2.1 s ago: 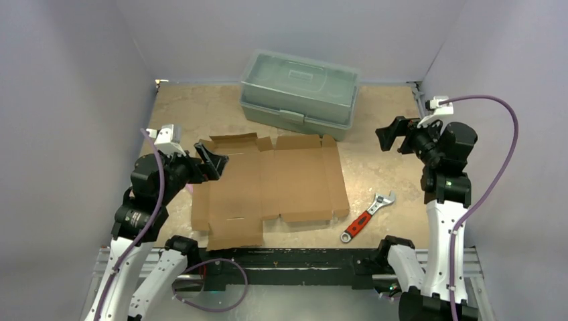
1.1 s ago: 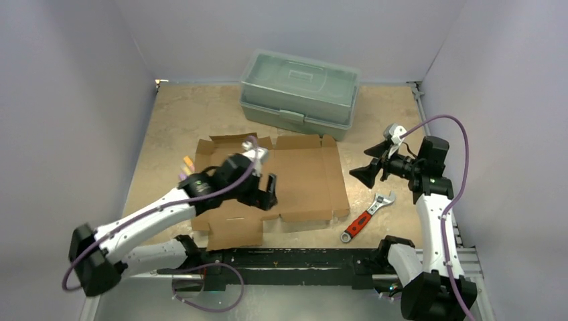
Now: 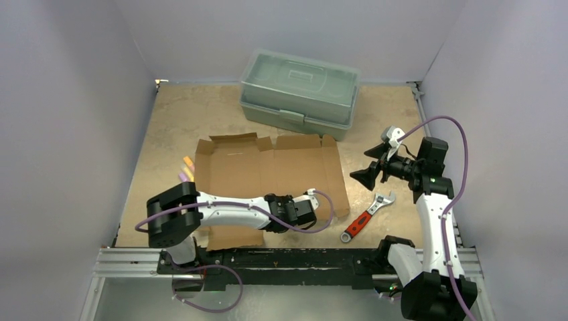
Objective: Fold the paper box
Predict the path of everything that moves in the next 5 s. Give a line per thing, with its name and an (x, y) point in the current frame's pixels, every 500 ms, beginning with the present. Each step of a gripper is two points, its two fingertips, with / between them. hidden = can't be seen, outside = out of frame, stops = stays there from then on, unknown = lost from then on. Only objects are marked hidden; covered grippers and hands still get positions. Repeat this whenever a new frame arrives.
brown cardboard box blank: (265, 185) (270, 177) (273, 176) (274, 176) (276, 176) (278, 179) (282, 182) (288, 179) (296, 172) (325, 147) (323, 150)
robot's left gripper: (272, 212)/(276, 217) (278, 201)/(279, 202) (285, 195)/(285, 196) (284, 194)/(285, 194) (285, 193)/(286, 194) (287, 195)/(288, 195) (291, 202)/(292, 203) (292, 210)/(292, 211) (285, 201)/(293, 210) (250, 134)/(278, 149) (252, 121)/(275, 140)
robot's right gripper: (351, 173)/(364, 153) (352, 166)/(367, 150) (347, 163)/(359, 161) (344, 166)/(354, 172) (340, 169)/(348, 178) (333, 167)/(337, 177) (337, 163)/(340, 167) (343, 165)/(343, 165) (354, 148)/(354, 148) (374, 127)/(374, 127) (371, 133)/(371, 133)

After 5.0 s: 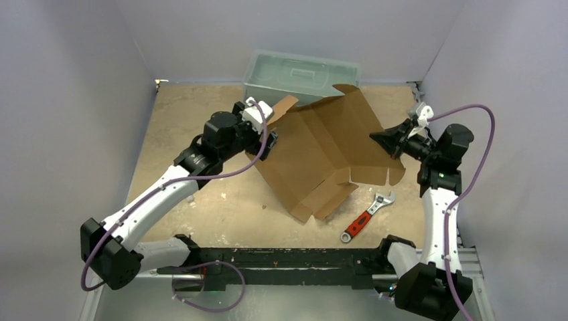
brown cardboard box blank: (323, 150) (321, 149) (320, 149) (316, 145) (318, 145) (317, 141) stops
robot's left gripper: (254, 121)/(275, 140) (262, 120)/(272, 131) (262, 116)/(263, 117) (261, 110)/(262, 111) (266, 111)/(267, 112) (255, 105)/(263, 113) (218, 104)/(247, 116) (271, 115)/(285, 121) (284, 89)/(289, 91) (301, 79)/(301, 79) (298, 92)/(299, 93)
robot's right gripper: (371, 133)/(371, 133) (371, 134)/(371, 134) (373, 132)/(373, 132) (374, 128)/(377, 125) (365, 120)/(369, 115) (366, 122)/(366, 122) (367, 119)/(367, 119) (365, 127)/(365, 127) stops

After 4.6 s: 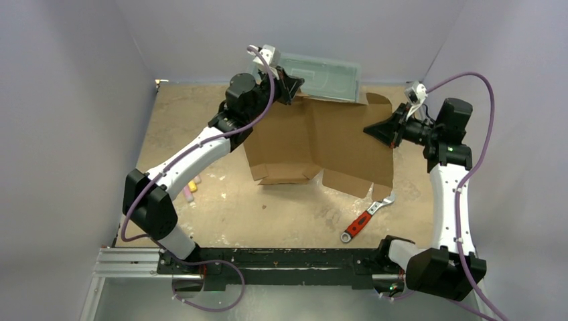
brown cardboard box blank: (315, 139) (315, 140) (315, 140) (316, 143) (315, 150) (314, 154) stops
robot's left gripper: (302, 79)/(303, 79) (297, 94)/(298, 95) (303, 110)/(304, 110) (289, 120)/(294, 123) (216, 123)/(240, 126) (222, 126)/(226, 125) (234, 138)/(238, 138) (242, 154)/(246, 153) (222, 118)/(238, 123) (241, 117)/(257, 120) (246, 118)/(260, 124)
robot's right gripper: (365, 128)/(365, 128) (364, 129)/(364, 129) (364, 130)/(364, 130) (366, 132)/(366, 132) (367, 137)/(367, 137) (366, 141)/(366, 141) (366, 141)/(366, 141) (366, 141)/(366, 141) (366, 142)/(366, 142) (367, 141)/(367, 141) (365, 133)/(365, 133)

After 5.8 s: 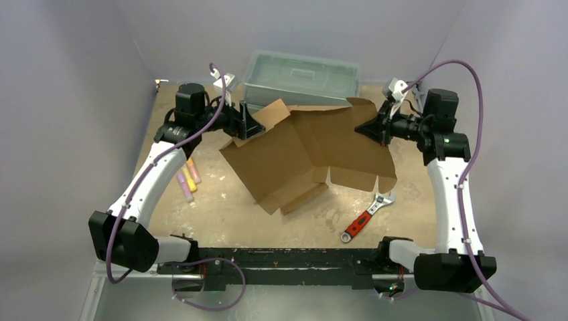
brown cardboard box blank: (307, 153) (311, 150) (316, 148) (318, 147) (318, 147) (317, 145) (313, 145) (311, 150) (307, 158) (305, 164) (304, 163)
robot's left gripper: (250, 121)/(265, 128) (233, 114)/(253, 119) (221, 161)/(235, 158) (245, 160)/(253, 159) (252, 159)/(253, 159) (254, 143)/(255, 143) (253, 144)/(254, 144) (261, 159)/(262, 159) (259, 174)/(259, 173) (257, 183)/(257, 183) (255, 189)/(256, 189)
robot's right gripper: (356, 127)/(356, 127) (360, 122)/(360, 122) (363, 128)/(363, 128) (363, 129)/(363, 129) (363, 129)/(363, 129) (356, 133)/(356, 133) (354, 132)/(354, 132) (346, 128)/(346, 128) (330, 133)/(330, 133) (323, 146)/(323, 146) (315, 158)/(315, 158)

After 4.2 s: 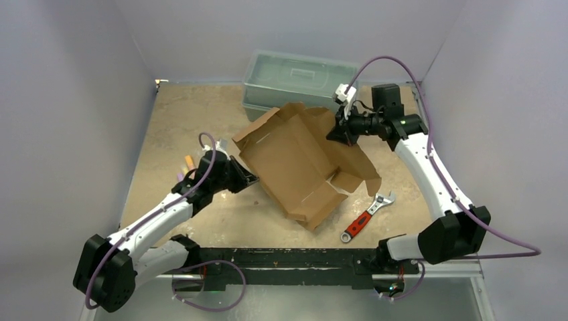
brown cardboard box blank: (304, 161) (305, 166) (304, 161) (302, 157) (300, 152) (298, 146) (296, 141) (292, 162) (289, 182) (296, 185) (311, 183)
robot's left gripper: (257, 179)/(258, 178) (257, 185)/(257, 185) (253, 192)/(253, 191) (248, 188)/(248, 188) (242, 170)/(243, 170) (241, 167)/(242, 167) (242, 167)/(243, 167) (242, 167)/(243, 167) (229, 174)/(246, 172) (227, 190)/(245, 187) (217, 167)/(241, 165)
robot's right gripper: (326, 137)/(326, 137) (323, 150)/(323, 150) (313, 158)/(313, 158) (313, 153)/(313, 153) (333, 140)/(334, 138) (339, 144)/(343, 140) (339, 141)/(348, 132) (337, 141)/(345, 134) (335, 146)/(350, 138) (345, 149)/(345, 149) (364, 137)/(364, 137)

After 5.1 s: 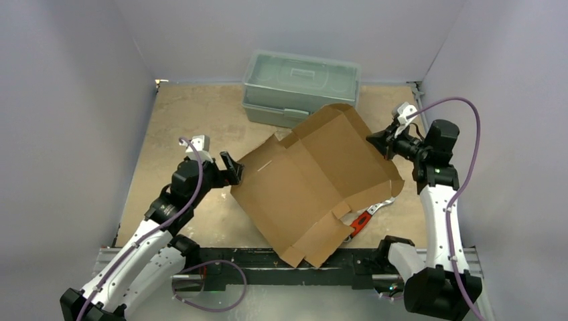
brown cardboard box blank: (315, 183) (318, 181) (320, 180) (319, 177) (313, 171) (313, 171) (313, 171) (311, 170) (311, 164) (314, 154) (317, 144)
robot's left gripper: (218, 167)/(242, 165) (229, 177)/(248, 175) (244, 196)/(257, 190) (257, 191)/(258, 191) (251, 166)/(251, 166) (249, 164)/(250, 164) (250, 162)/(251, 162) (247, 160)/(248, 161) (244, 159)/(245, 160) (240, 151)/(247, 153) (220, 155)/(238, 156)
robot's right gripper: (367, 136)/(367, 136) (370, 134)/(370, 134) (371, 133)/(371, 133) (369, 134)/(369, 134) (366, 143)/(368, 141) (363, 149)/(372, 145) (360, 150)/(371, 147) (362, 149)/(366, 147) (363, 147)/(363, 147) (371, 133)/(371, 133) (370, 140)/(370, 140)

